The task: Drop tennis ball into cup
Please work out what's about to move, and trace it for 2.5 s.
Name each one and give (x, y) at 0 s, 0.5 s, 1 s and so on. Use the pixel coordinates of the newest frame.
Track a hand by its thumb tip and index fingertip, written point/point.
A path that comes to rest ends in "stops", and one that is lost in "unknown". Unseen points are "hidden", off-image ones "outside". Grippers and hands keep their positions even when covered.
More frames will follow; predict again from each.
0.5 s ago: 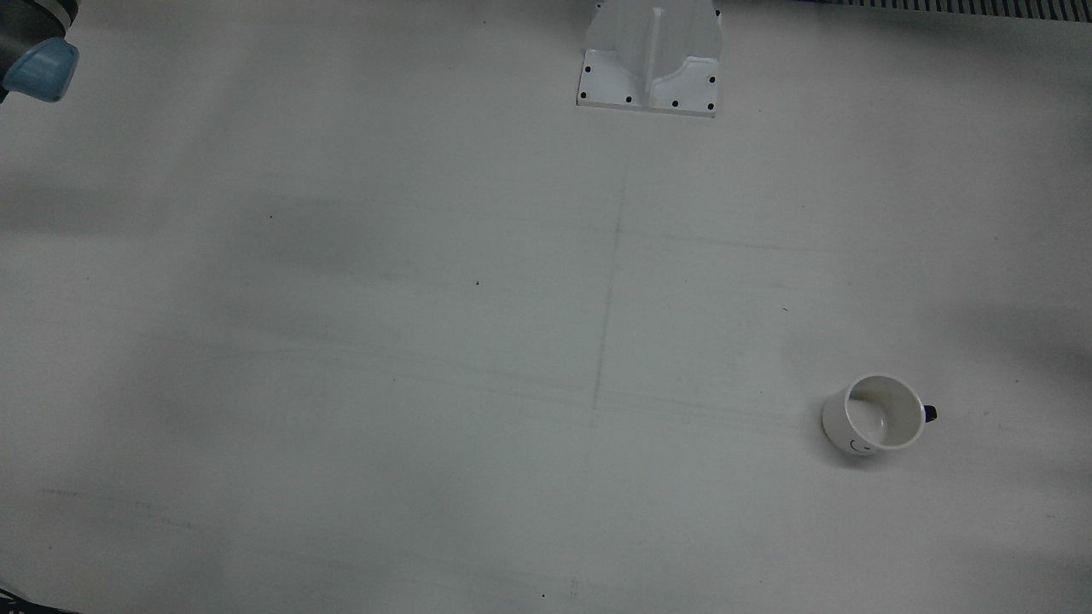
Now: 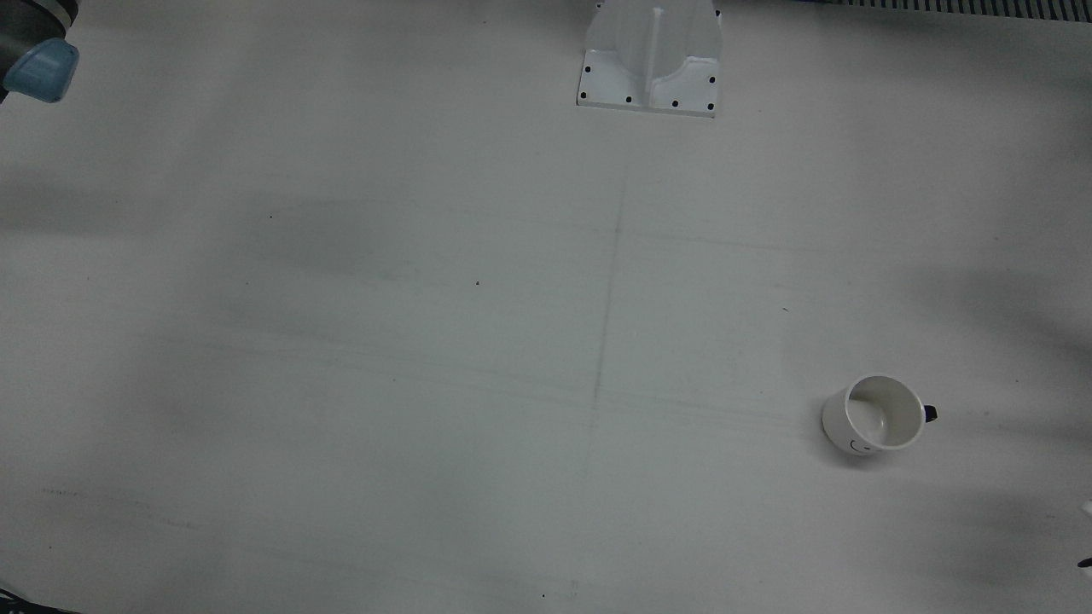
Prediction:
yellow-green tennis ball: hidden hidden (944, 408) (919, 412) (891, 416) (872, 420)
five-fingered robot hand: outside outside (903, 380)/(865, 486) (951, 400)/(920, 514) (1006, 421)/(983, 546) (1044, 437)/(1027, 568)

